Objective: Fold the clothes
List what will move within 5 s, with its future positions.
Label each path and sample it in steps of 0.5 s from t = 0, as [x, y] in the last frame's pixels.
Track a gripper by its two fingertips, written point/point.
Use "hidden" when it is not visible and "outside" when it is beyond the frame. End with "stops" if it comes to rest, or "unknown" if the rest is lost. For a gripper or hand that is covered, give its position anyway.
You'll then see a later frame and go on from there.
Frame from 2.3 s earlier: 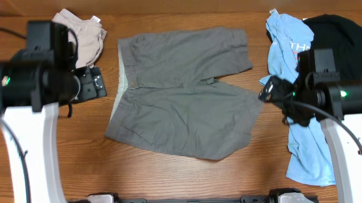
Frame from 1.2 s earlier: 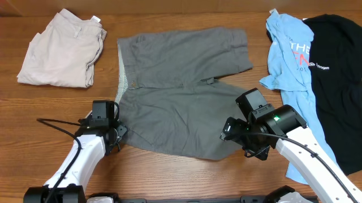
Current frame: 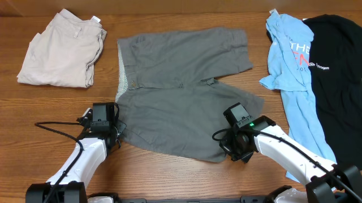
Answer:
grey shorts: [184, 94] [184, 91] [186, 87] [186, 94] [186, 94] [188, 95] [186, 87] stops
robot's right gripper: [229, 153]/[229, 153] [234, 145]/[234, 145] [223, 99]/[245, 109] [232, 125]/[257, 140] [225, 161]/[232, 165] [233, 159]/[233, 159] [210, 104]/[220, 108] [216, 97]/[233, 103] [216, 99]/[227, 104] [205, 73]/[218, 79] [213, 81]/[228, 88]

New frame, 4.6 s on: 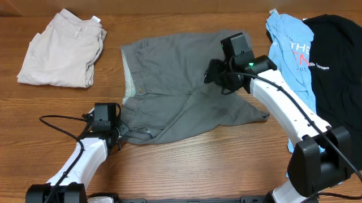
grey shorts: [186, 86] [186, 86] [186, 86] [187, 82] [187, 87] [186, 101] [185, 97] [186, 94] [183, 91] stops
robot's left gripper: [115, 131]/[115, 131] [115, 131]/[115, 131] [115, 130]/[115, 130] [106, 110]/[106, 109] [96, 104]/[96, 103] [91, 120]/[92, 120] [93, 95]/[93, 95] [100, 83]/[100, 83] [79, 81]/[103, 66] [87, 79]/[115, 71] [115, 82]/[127, 80]
robot's right gripper: [207, 75]/[222, 81] [214, 81]/[229, 89] [218, 87]/[220, 88] [244, 91]/[244, 91] [275, 122]/[275, 122] [274, 113]/[274, 113] [243, 72]/[243, 72] [237, 56]/[237, 56] [227, 45]/[249, 57] [219, 68]/[244, 75] [230, 73]/[230, 73]

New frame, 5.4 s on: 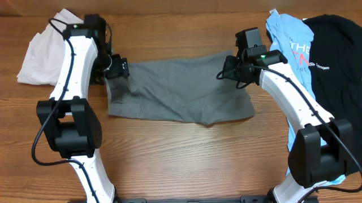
grey shorts: [183, 91] [182, 90] [182, 90] [180, 93] [179, 96] [170, 97] [149, 96] [143, 95] [144, 95] [150, 96] [161, 98]
robot's left gripper: [104, 84]/[127, 78] [97, 102]/[116, 93] [105, 93]/[123, 86] [112, 92]/[125, 87] [121, 99]/[121, 99] [104, 96]/[104, 96] [89, 78]/[89, 78] [88, 73]/[88, 73] [90, 72]/[90, 72] [101, 71]/[101, 71] [138, 66]/[138, 66]
robot's right gripper: [224, 70]/[236, 73] [222, 72]/[238, 75] [222, 72]/[238, 75] [222, 72]/[238, 75] [222, 72]/[237, 75] [222, 73]/[222, 73] [209, 89]/[209, 89] [200, 94]/[200, 94] [205, 90]/[205, 90] [199, 103]/[199, 103] [198, 104]/[198, 104]

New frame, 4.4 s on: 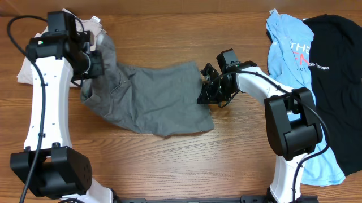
grey shorts: [148, 95] [159, 98] [170, 100] [172, 100] [172, 100] [172, 100] [172, 100] [177, 101] stops
robot's left gripper: [97, 71]/[98, 71] [133, 66]/[133, 66] [170, 76]/[170, 76] [178, 75]/[197, 76] [148, 64]/[173, 65] [140, 64]/[165, 66] [135, 62]/[163, 65] [129, 61]/[158, 64] [130, 62]/[159, 65] [146, 90]/[169, 92] [158, 110]/[159, 110]
robot's right gripper: [199, 102]/[199, 102] [198, 104]/[198, 104] [198, 104]/[198, 104] [198, 104]/[198, 104] [200, 93]/[213, 96] [190, 94]/[198, 93] [194, 92]/[194, 92] [208, 90]/[208, 90] [220, 90]/[234, 93] [222, 74]/[240, 79] [222, 72]/[241, 77]

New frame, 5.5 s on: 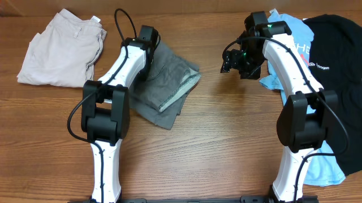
grey shorts: [158, 84] [158, 82] [157, 81] [157, 81] [156, 81] [148, 79] [131, 69] [122, 53] [92, 33] [74, 43] [57, 52]
robot's left gripper: [120, 67]/[135, 74] [160, 49]/[181, 65] [171, 82]/[192, 97] [166, 89]/[188, 101] [168, 88]/[187, 98] [172, 90]/[173, 90] [141, 59]/[142, 59] [122, 37]/[123, 37] [81, 13]/[82, 14] [13, 21]/[14, 21] [34, 35]/[35, 35]
robot's right gripper: [222, 72]/[241, 77] [222, 70]/[241, 75] [238, 66]/[257, 73] [242, 65]/[260, 73] [242, 65]/[260, 72] [242, 65]/[260, 72] [242, 65]/[260, 72] [242, 65]/[260, 73] [242, 67]/[260, 74] stops

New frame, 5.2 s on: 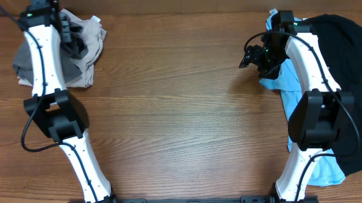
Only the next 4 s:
grey shorts: [50, 56] [56, 53] [59, 53] [60, 53] [61, 53] [64, 52] [67, 51] stops
robot's left gripper: [55, 38]/[56, 38] [72, 38]/[97, 39] [64, 18]/[69, 18] [88, 39]/[90, 39] [80, 45]/[83, 44] [41, 55]/[45, 53] [60, 82]/[63, 81] [44, 61]/[49, 59] [49, 60]/[54, 59]

